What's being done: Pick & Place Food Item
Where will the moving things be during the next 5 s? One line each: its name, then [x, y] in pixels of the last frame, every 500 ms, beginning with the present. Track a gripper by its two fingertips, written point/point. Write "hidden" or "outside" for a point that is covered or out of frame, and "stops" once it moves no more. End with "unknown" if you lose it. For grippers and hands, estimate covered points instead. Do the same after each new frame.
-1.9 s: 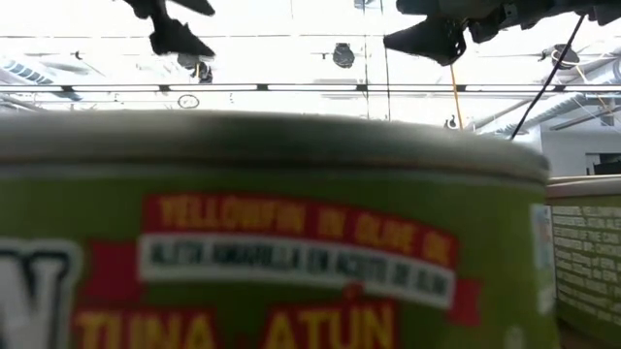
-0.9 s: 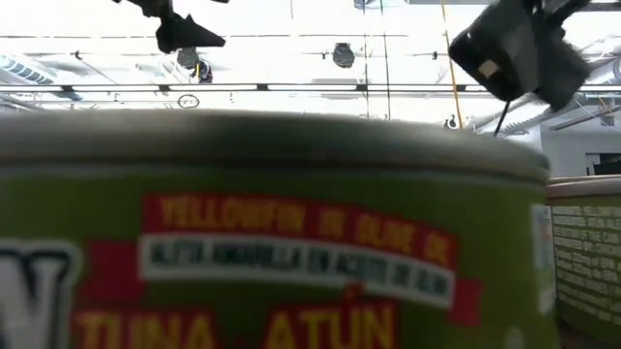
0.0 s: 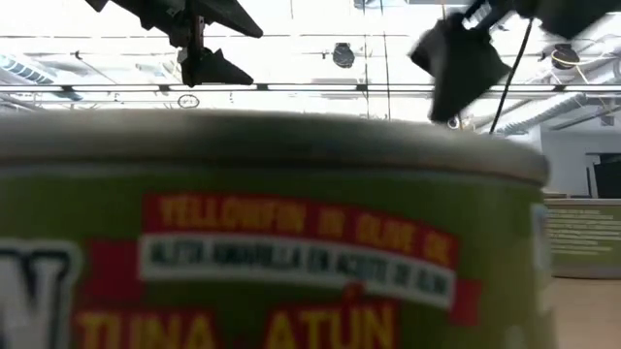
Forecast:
green Van Camp's tuna can: [243, 262] [243, 262] [243, 262] [240, 259] [304, 264] [384, 269] stops
silver and red soda can: hidden hidden hidden hidden hidden hidden hidden [488, 186] [489, 196] [497, 198] [516, 199]
robot's right gripper: [544, 63]/[449, 125] outside/[384, 41] [437, 126]/[363, 174] outside/[389, 171] [454, 94]/[380, 147] [490, 139]/[476, 142] [513, 193]/[512, 195] [524, 217]/[527, 208] [516, 191]/[518, 186] [482, 163]/[468, 147] [501, 184]/[490, 175]

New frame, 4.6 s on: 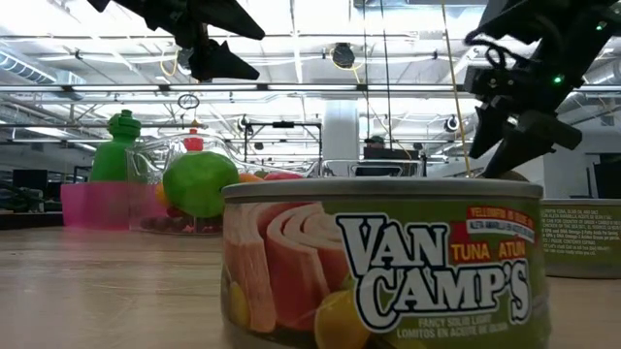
silver and red soda can: [499, 198] [520, 199] [489, 163] [420, 73] [407, 56] [387, 38] [368, 56] [351, 127] hidden hidden hidden
robot's left gripper: [260, 76]/[265, 37] [262, 71]/[267, 30] [294, 96]/[302, 55] [367, 74]/[385, 33] [383, 66]/[400, 31] [387, 55]/[396, 35] [330, 32]/[339, 12] [350, 131]/[357, 111] [344, 170]/[354, 153] [346, 167]/[363, 134] [346, 93]/[354, 60]
robot's right gripper: [482, 167]/[469, 151] [502, 188]/[491, 180] [467, 156]/[462, 160] [406, 58]/[398, 68] [404, 35]/[395, 48] [404, 31]/[395, 45] [420, 20]/[407, 53] [436, 3]/[422, 28] [436, 4]/[424, 20] [434, 10]/[424, 24] [432, 28]/[425, 40]

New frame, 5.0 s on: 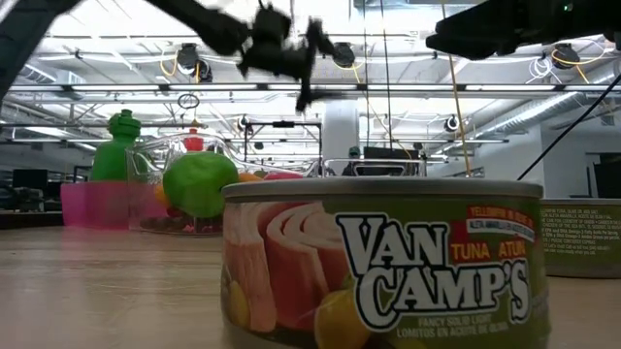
green tuna can: [586, 238] [565, 221] [543, 203] [511, 196] [471, 195] [461, 194] [449, 195] [449, 191] [458, 192] stops
robot's left gripper: [346, 93]/[354, 60] [349, 9]/outside [278, 5]/outside [277, 15]/outside [276, 21]/outside stops
robot's right gripper: [432, 28]/[425, 40] [476, 78]/[444, 112] [526, 195]/[506, 207] [525, 227]/[528, 225] [516, 190]/[517, 189] [487, 189]/[466, 177] [476, 185]/[443, 179] [521, 168]/[471, 180] [571, 156]/[502, 181] [507, 166]/[463, 168] [492, 168]/[448, 171]

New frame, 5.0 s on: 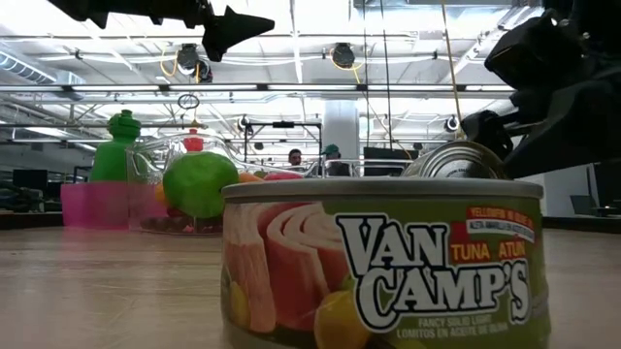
green tuna can: [456, 192] [455, 192] [442, 157] [425, 114] [408, 71] [393, 78] [377, 86] [361, 93] [365, 131] [369, 169] [373, 180]
robot's left gripper: [276, 23]/outside [276, 22]/outside [276, 25]/outside [284, 47]/[283, 6] [339, 59]/[343, 23] [378, 59]/[392, 32] [380, 53]/[387, 37] [344, 92]/[352, 79] [357, 146]/[365, 132] [355, 172]/[365, 160] [362, 169]/[380, 145]
robot's right gripper: [492, 168]/[448, 171] [489, 181]/[446, 181] [484, 182]/[450, 182] [464, 168]/[447, 167] [422, 67]/[419, 74] [420, 45]/[416, 54] [420, 42]/[415, 57] [420, 50]/[435, 57] [427, 36]/[442, 42] stops

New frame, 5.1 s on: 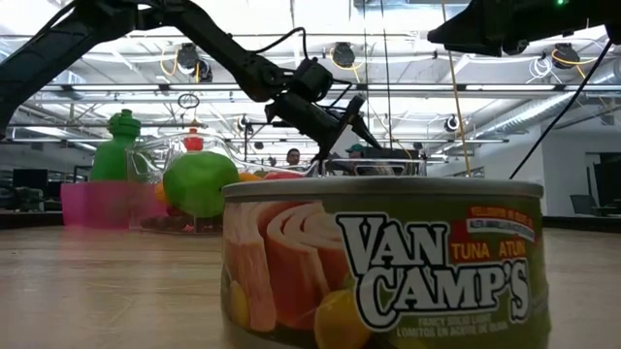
green tuna can: [374, 181] [374, 180] [374, 180] [374, 181] [376, 181] [375, 180] [375, 180] [375, 180] [369, 181] [361, 176] [365, 164]
robot's left gripper: [362, 169]/[380, 145] [362, 112]/[371, 84] outside [296, 23]/outside [294, 32]/[288, 6] [291, 39]/[285, 14] [289, 45]/[283, 20] [288, 48]/[282, 23] [288, 53]/[284, 30] stops
robot's right gripper: [427, 37]/[441, 43] [425, 60]/[441, 67] [390, 124]/[412, 126] [362, 161]/[383, 163] [372, 164]/[377, 165] [366, 139]/[371, 140] [370, 130]/[371, 123] [379, 162]/[367, 148] [380, 175]/[367, 163] [375, 166]/[369, 159] [381, 149]/[382, 151]

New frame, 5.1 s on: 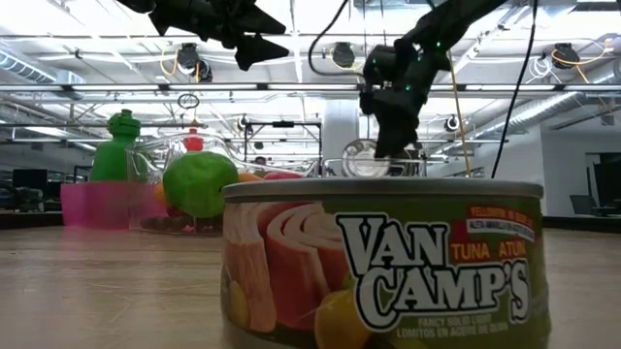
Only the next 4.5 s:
green tuna can: [366, 162] [363, 168] [359, 173] hidden hidden hidden hidden hidden hidden hidden
robot's left gripper: [288, 53]/[284, 30] [288, 53]/[284, 30] [288, 53]/[284, 30] [288, 53]/[284, 30] [288, 53]/[284, 30] [288, 53]/[284, 30] [288, 53]/[284, 30] [286, 84]/[291, 64] [288, 55]/[290, 30] [265, 20]/outside
robot's right gripper: [380, 152]/[383, 156] [377, 154]/[380, 158] [369, 166]/[373, 170] [376, 173]/[384, 176] [372, 155]/[380, 159] [368, 164]/[375, 162] [371, 162]/[374, 164] [369, 130]/[361, 133] [426, 100]/[398, 130] [395, 186]/[386, 182]

